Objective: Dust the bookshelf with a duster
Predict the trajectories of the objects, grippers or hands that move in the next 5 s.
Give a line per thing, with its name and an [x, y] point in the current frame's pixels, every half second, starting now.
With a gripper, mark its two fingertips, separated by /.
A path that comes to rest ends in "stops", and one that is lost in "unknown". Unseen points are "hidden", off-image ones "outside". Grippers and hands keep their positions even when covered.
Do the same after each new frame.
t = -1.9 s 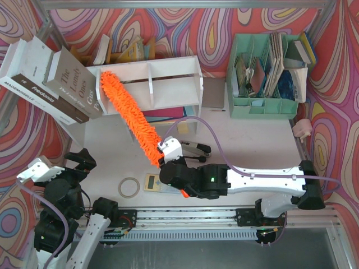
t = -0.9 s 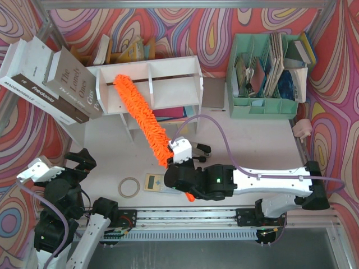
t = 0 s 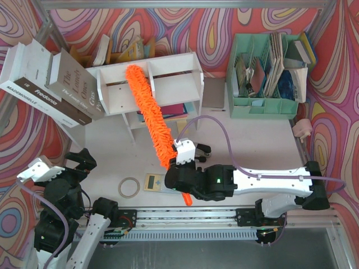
orange fluffy duster: [156, 125] [152, 134] [152, 136] [150, 136] [144, 136] [129, 137] [130, 133] [141, 132] [154, 111] [174, 119] [176, 130]
robot's right gripper: [171, 173]/[177, 171] [162, 179]/[168, 177] [161, 182]/[167, 182] [142, 186]/[148, 184] [153, 182]/[159, 180] [146, 184]/[152, 182] [146, 182]/[152, 180] [151, 181]/[157, 179] [164, 167]/[170, 165] [184, 169]/[189, 168] [179, 176]/[185, 175]

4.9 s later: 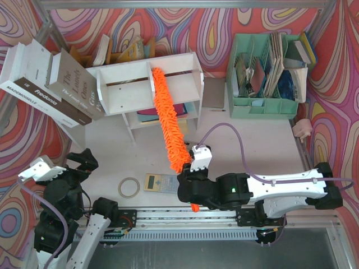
orange fluffy duster: [172, 131] [198, 126] [179, 128] [176, 127] [178, 125] [198, 121] [198, 122] [199, 116] [205, 81] [214, 80] [214, 83]
robot's right gripper: [179, 177]/[185, 176] [198, 171]/[204, 172] [175, 175]/[181, 174] [185, 171]/[190, 170] [176, 170]/[182, 169] [198, 164]/[204, 165] [201, 162]/[207, 162] [197, 164]/[203, 164] [207, 141]/[213, 140] [216, 134]/[222, 134] [216, 127]/[222, 127]

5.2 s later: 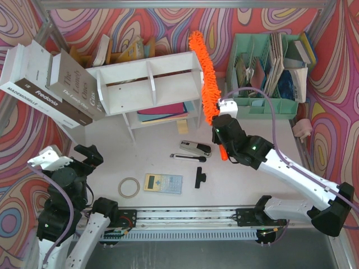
orange fluffy duster: [210, 88] [208, 115] [210, 87] [209, 98] [208, 100] [208, 99] [209, 96] [210, 92] [208, 107] [210, 98] [209, 103]
robot's left gripper: [73, 159]/[93, 146] [74, 159]/[93, 146] [74, 159]/[93, 146] [79, 158]/[98, 146] [84, 158]/[103, 146] stops
robot's right gripper: [214, 129]/[219, 128] [215, 147]/[220, 146] [215, 129]/[220, 128] [214, 142]/[219, 141] [213, 136]/[218, 135] [212, 140]/[217, 139] [212, 142]/[217, 141] [213, 141]/[219, 140] [211, 140]/[216, 140] [212, 140]/[218, 139] [210, 143]/[215, 143]

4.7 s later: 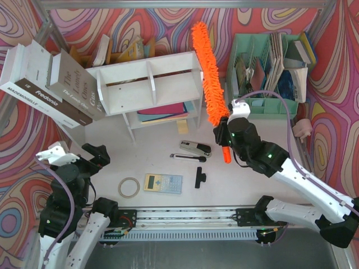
orange fluffy duster: [212, 83] [207, 118] [208, 96] [206, 127] [208, 126] [208, 121] [209, 119] [210, 126] [207, 106] [196, 100] [177, 110]
robot's right gripper: [215, 130]/[220, 129] [209, 151]/[214, 151] [209, 138]/[215, 137] [211, 159]/[215, 159] [209, 147]/[214, 146] [214, 162]/[219, 162] [211, 156]/[216, 155] [213, 164]/[217, 164] [216, 144]/[221, 143] [219, 143]/[223, 141] [207, 161]/[210, 157]

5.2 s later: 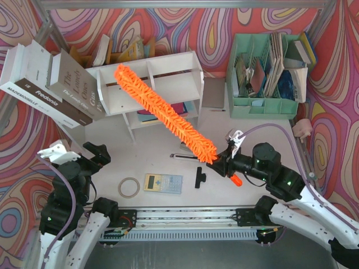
orange fluffy duster: [168, 117] [163, 136] [160, 151] [167, 150] [174, 150] [181, 147] [175, 144] [175, 142] [183, 139] [182, 140] [177, 142]
robot's right gripper: [206, 164]/[209, 159] [202, 172]/[205, 168] [198, 182]/[201, 178] [202, 180]/[205, 176] [207, 182]/[210, 179] [213, 182]/[216, 179] [203, 182]/[207, 179] [194, 179]/[198, 176] [203, 174]/[206, 172] [186, 180]/[190, 178] [197, 176]/[200, 174]

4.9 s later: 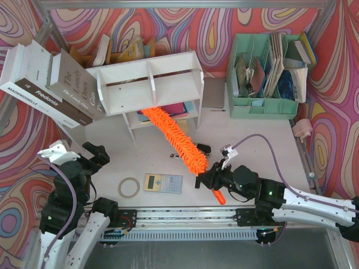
orange fluffy duster: [181, 141] [170, 144] [174, 142] [186, 139] [195, 138] [198, 138] [194, 138] [197, 138] [198, 137] [184, 138] [194, 137]
robot's right gripper: [197, 176]/[200, 174] [187, 182]/[190, 179] [195, 175]/[199, 173] [196, 175]/[200, 173] [200, 172]/[204, 171] [202, 172]/[207, 171] [206, 170]/[210, 169] [198, 173]/[202, 171] [207, 169]/[211, 169] [195, 174]/[199, 173] [203, 170]/[207, 169]

